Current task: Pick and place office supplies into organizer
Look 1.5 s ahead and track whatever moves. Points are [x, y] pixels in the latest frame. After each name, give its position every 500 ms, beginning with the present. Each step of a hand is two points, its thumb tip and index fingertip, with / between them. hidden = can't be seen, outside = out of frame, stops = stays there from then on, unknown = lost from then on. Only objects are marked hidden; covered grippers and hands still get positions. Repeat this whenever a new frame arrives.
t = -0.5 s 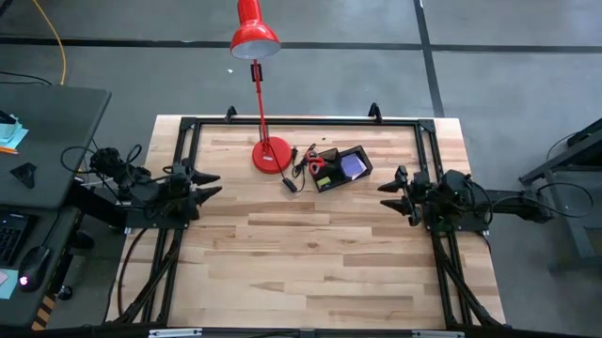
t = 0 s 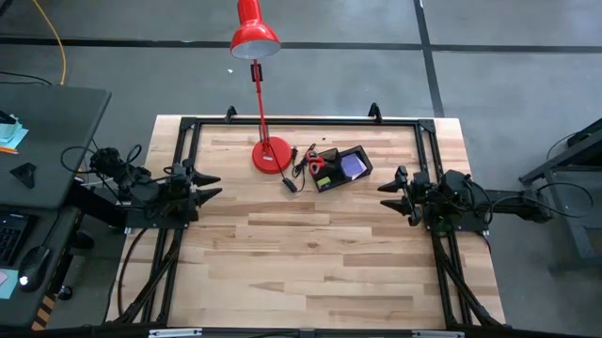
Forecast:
human hand: outside [22, 298]/[2, 302] [37, 286]/[17, 275] [50, 276]/[29, 253]

